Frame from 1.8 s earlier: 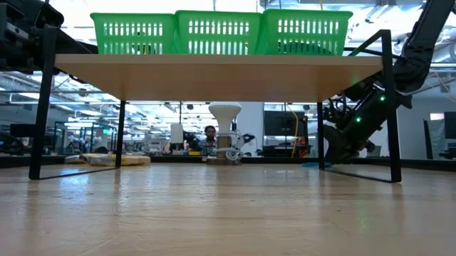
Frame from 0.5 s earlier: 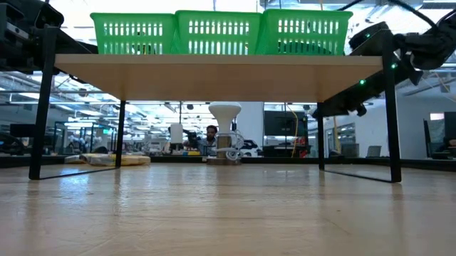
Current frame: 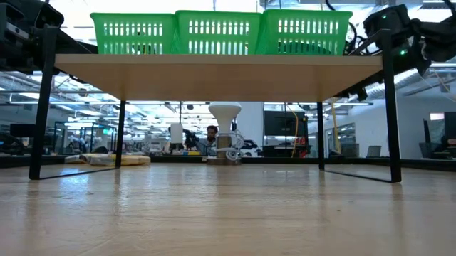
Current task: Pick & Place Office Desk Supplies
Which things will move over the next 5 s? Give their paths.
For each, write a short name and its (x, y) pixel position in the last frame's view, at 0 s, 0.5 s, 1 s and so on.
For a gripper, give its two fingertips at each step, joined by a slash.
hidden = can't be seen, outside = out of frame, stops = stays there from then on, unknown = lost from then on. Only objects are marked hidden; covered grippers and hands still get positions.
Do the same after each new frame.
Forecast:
blue cable: hidden hidden (292, 26) (286, 12) (287, 6) (292, 6) (293, 8) (302, 6) (303, 5) (305, 5) (308, 6)
robot's right gripper: (312, 92)/(312, 92) (308, 73)/(308, 73) (298, 36)/(298, 36) (291, 10)/(291, 10) (291, 6)/(291, 6) (296, 13)/(296, 13) (302, 9)/(302, 10) (303, 4)/(303, 4) (303, 4)/(303, 4) (303, 4)/(303, 4) outside

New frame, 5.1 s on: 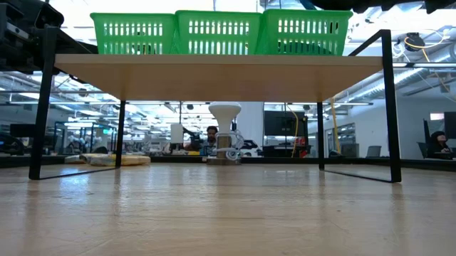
robot's right gripper: outside outside outside/(300, 1) outside outside outside outside outside outside outside outside

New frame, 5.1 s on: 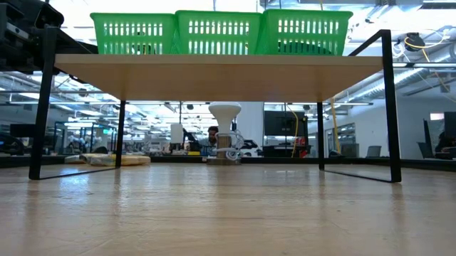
green plastic basket: (135, 36) (135, 36) (135, 36) (135, 36) (135, 36) (135, 36) (135, 36) (135, 36) (132, 36) (118, 34) (118, 34)
green plastic basket: (218, 35) (218, 35) (218, 35) (218, 35) (218, 35) (218, 35) (218, 35) (218, 35) (214, 34) (199, 29) (199, 29)
green plastic basket: (304, 35) (304, 35) (304, 35) (304, 35) (304, 35) (304, 35) (304, 35) (304, 35) (301, 33) (290, 23) (290, 23)
robot's right gripper: outside outside outside outside outside outside outside outside outside/(442, 51) outside outside

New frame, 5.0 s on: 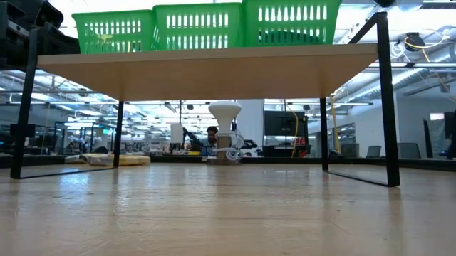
wooden shelf with black legs: (217, 80) (217, 80) (217, 80) (217, 80) (217, 80) (215, 81) (211, 83) (203, 73) (188, 58) (189, 81) (190, 87)
green plastic basket: (118, 34) (118, 34) (118, 34) (118, 34) (118, 34) (118, 35) (119, 36) (115, 32) (107, 22) (93, 38) (95, 43)
green plastic basket: (199, 29) (199, 29) (199, 29) (199, 29) (199, 29) (199, 30) (200, 33) (193, 24) (181, 8) (173, 37) (175, 47)
green plastic basket: (290, 23) (290, 23) (290, 23) (290, 23) (290, 23) (289, 25) (288, 29) (286, 33) hidden (280, 24) (283, 39)
robot's left gripper: (106, 52)/(103, 50) (106, 51)/(103, 49) (106, 50)/(103, 48) (106, 50)/(103, 48) (106, 50)/(103, 48) (106, 50)/(103, 48) (106, 49)/(103, 48) (106, 49)/(103, 48) (105, 34)/(102, 32) (104, 29)/(101, 26) (104, 29)/(101, 26)
robot's right gripper: outside outside outside outside outside/(426, 9) (372, 71)/(371, 72) (347, 77)/(347, 77) (343, 65)/(343, 65) (289, 24)/(289, 24) (300, 91)/(300, 91) (318, 111)/(318, 111)

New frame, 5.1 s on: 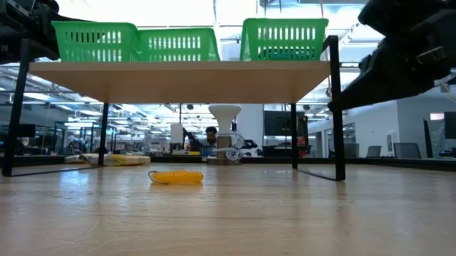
wooden shelf with black legs: (190, 87) (190, 87) (190, 87) (190, 87) (190, 88) (206, 90) (229, 94) stops
green plastic basket: (97, 43) (98, 44) (98, 44) (98, 44) (99, 45) (125, 47) (154, 53) stops
green plastic basket: (176, 48) (177, 49) (177, 49) (177, 49) (177, 50) (199, 53) (225, 59) stops
green plastic basket: (283, 41) (283, 42) (284, 43) (284, 43) (284, 43) (301, 48) (319, 55) stops
robot's right gripper: (323, 112)/(323, 112) (356, 109)/(354, 110) (337, 103)/(328, 112) (319, 105)/(315, 109) (317, 113)/(316, 113) (336, 113)/(336, 113) (355, 120)/(355, 120) (355, 119)/(355, 119) (355, 91)/(346, 97) (377, 121)/(366, 125) (446, 30)/(405, 64)

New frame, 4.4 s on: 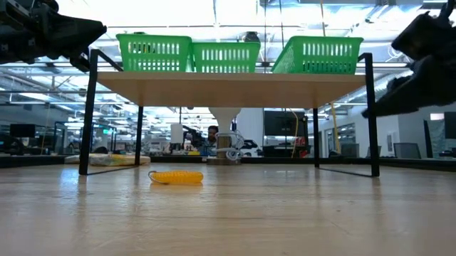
yellow coiled cord: (176, 177) (176, 177) (176, 177) (176, 177) (176, 177) (180, 179) (195, 83) (216, 14) hidden hidden hidden
robot's right gripper: (367, 112)/(358, 115) outside/(421, 105) outside/(325, 17) (209, 72)/(204, 66) (186, 168)/(184, 156) (198, 201)/(196, 195) (206, 121)/(205, 121) outside (230, 34)/(231, 36) (270, 19)/(267, 27) (418, 0)/(404, 21)

